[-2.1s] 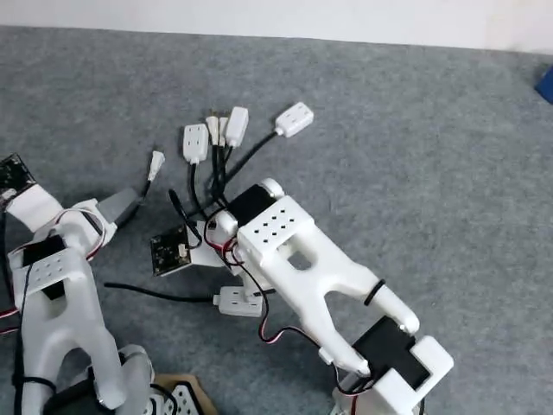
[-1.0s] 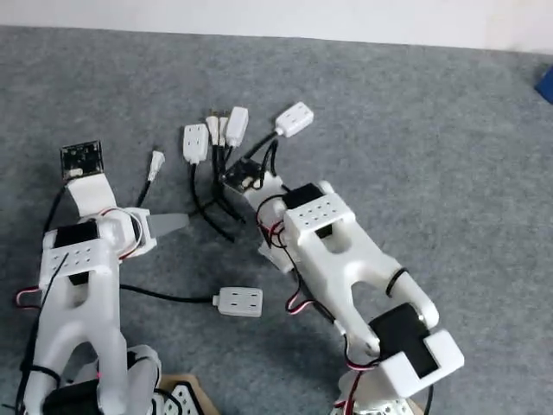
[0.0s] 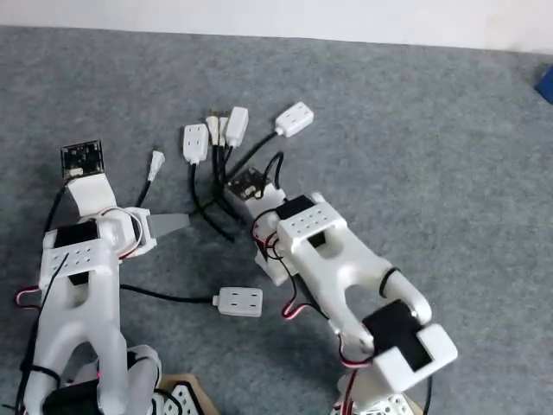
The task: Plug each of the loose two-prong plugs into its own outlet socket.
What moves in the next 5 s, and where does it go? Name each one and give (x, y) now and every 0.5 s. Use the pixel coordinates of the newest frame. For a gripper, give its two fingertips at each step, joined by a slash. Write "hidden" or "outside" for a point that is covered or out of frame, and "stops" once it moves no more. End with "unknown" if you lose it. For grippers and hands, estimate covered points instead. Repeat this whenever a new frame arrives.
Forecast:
white two-prong plug with black cord: (289, 271) (288, 268) hidden hidden hidden (264, 264) (264, 262) hidden (272, 272) (255, 293) (251, 298)
left gripper: (189, 216)/(189, 221) (189, 216)/(189, 221) (207, 227)/(207, 233) (225, 238)/(225, 244) (230, 232)/(230, 238) (228, 230)/(228, 236) (231, 236)/(231, 242) (218, 230)/(218, 236) (182, 212)/(185, 218) (167, 204)/(170, 209) (165, 203)/(168, 208)
right gripper: (261, 248)/(273, 240) (261, 247)/(269, 241) (247, 224)/(255, 218) (233, 200)/(240, 194) (225, 223)/(232, 217) (223, 244)/(230, 236) (224, 242)/(231, 234) (222, 250)/(228, 242) (238, 266)/(242, 259) (228, 297)/(230, 289) (223, 303)/(225, 296)

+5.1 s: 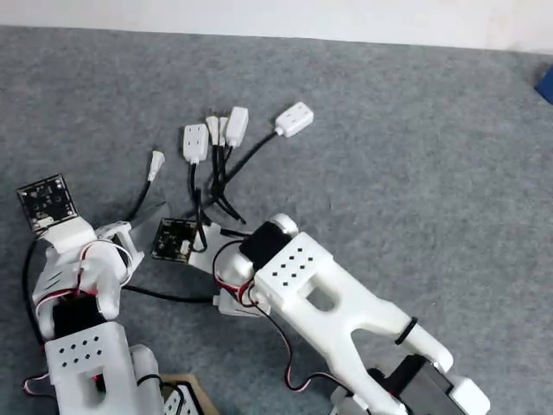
white two-prong plug with black cord: (251, 297) (250, 297) (256, 289) (292, 252) (291, 254) (289, 256) (287, 255) (283, 256) hidden hidden (255, 264)
left gripper: (165, 203)/(168, 208) (166, 203)/(169, 208) (167, 204)/(171, 209) (169, 206)/(173, 212) (170, 206)/(173, 212) (170, 207)/(174, 213) (170, 207)/(174, 213) (170, 207)/(174, 213) (188, 215)/(190, 222) (205, 224)/(207, 232) (218, 230)/(219, 238)
right gripper: (223, 303)/(225, 296) (222, 304)/(224, 296) (237, 294)/(238, 284) (315, 243)/(315, 223) (290, 252)/(292, 235) (265, 261)/(269, 246) (262, 258)/(265, 246) (258, 256)/(264, 248) (238, 254)/(244, 246) (217, 252)/(223, 244) (214, 247)/(220, 240)

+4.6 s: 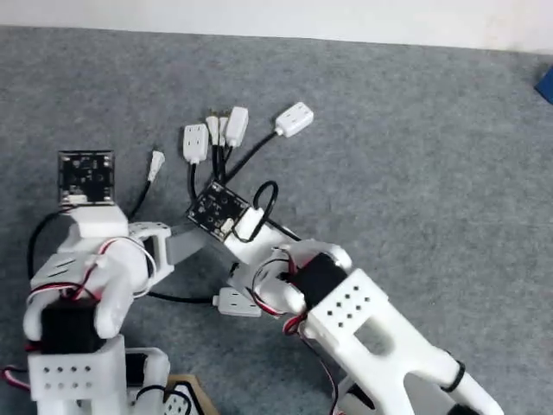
left gripper: (208, 226)/(210, 233) (220, 232)/(221, 239) (210, 236)/(211, 243) (182, 224)/(185, 230) stops
right gripper: (213, 252)/(219, 244) (214, 246)/(220, 239) (223, 272)/(227, 265) (256, 292)/(257, 284) (252, 294)/(248, 287) (243, 288)/(239, 281) (238, 287)/(235, 280) (235, 290)/(239, 283) (235, 293)/(246, 289) (237, 295)/(255, 293) (234, 293)/(258, 294)

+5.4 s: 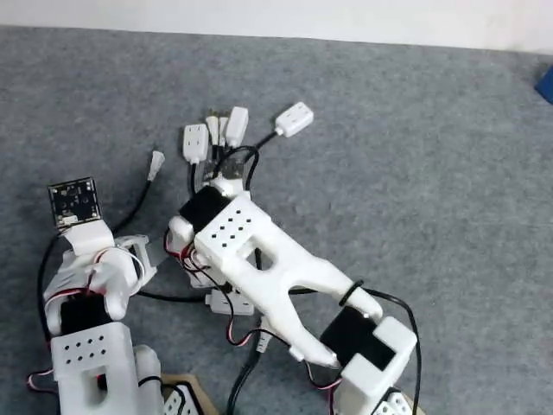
white two-prong plug with black cord: (251, 363) (249, 366) (246, 367) (239, 366) (239, 362) (239, 361) (268, 336) (292, 306) (293, 268) (289, 267) (269, 271)
left gripper: (185, 226)/(188, 232) (188, 227)/(190, 233) (190, 227)/(192, 233) (190, 227)/(192, 233) (194, 229)/(195, 235) (194, 229)/(196, 235) (194, 230)/(196, 236) (195, 230)/(196, 236) (196, 232)/(198, 238) (199, 232)/(201, 239) (201, 238)/(202, 244)
right gripper: (223, 289)/(248, 292) (234, 313)/(257, 316) (242, 334)/(264, 336) (241, 337)/(261, 339) (245, 329)/(263, 335) (245, 335)/(255, 338) (257, 306)/(266, 305) (267, 278)/(276, 273) (268, 257)/(275, 250) (263, 255)/(270, 248) (233, 247)/(240, 240)

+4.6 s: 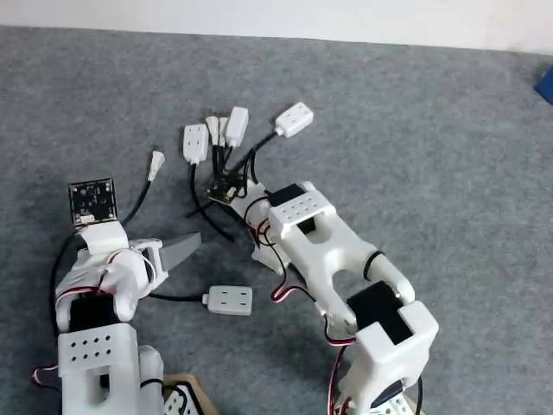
white two-prong plug with black cord: (288, 267) (264, 271) (257, 276) (264, 290) (259, 290) (244, 290) hidden hidden hidden hidden hidden
left gripper: (200, 233)/(201, 239) (201, 239)/(203, 246) (209, 233)/(209, 240) (216, 228)/(215, 236) (218, 228)/(217, 235) (212, 217)/(212, 225) (220, 233)/(219, 240) (214, 233)/(214, 240) (189, 217)/(190, 224) (163, 201)/(166, 208) (153, 195)/(156, 201)
right gripper: (262, 254)/(269, 247) (226, 245)/(233, 238) (212, 245)/(219, 238) (216, 251)/(223, 243) (209, 256)/(216, 248) (206, 249)/(213, 241) (206, 254)/(213, 246) (210, 261)/(217, 254) (215, 274)/(222, 268) (219, 286)/(228, 283) (219, 296)/(227, 293)

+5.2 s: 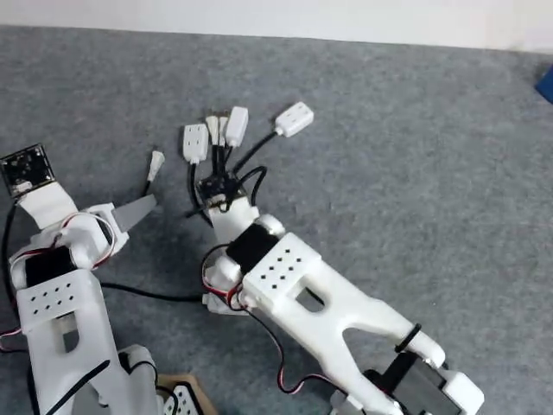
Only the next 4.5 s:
white outlet socket with black cord: (206, 299) (206, 299) (206, 299) (206, 311) (205, 317) (204, 317) (204, 316) (204, 316) (206, 319) (207, 321)
left gripper: (153, 195)/(156, 201) (153, 195)/(156, 201) (153, 195)/(156, 201) (153, 195)/(156, 201) (151, 195)/(155, 202) (149, 195)/(152, 202) (146, 195)/(149, 202) (99, 167)/(105, 174) (82, 144)/(89, 152) (88, 150)/(93, 158)
right gripper: (217, 299)/(226, 297) (222, 297)/(231, 295) (228, 297)/(237, 294) (223, 303)/(232, 298) (218, 305)/(227, 300) (218, 304)/(227, 299) stops

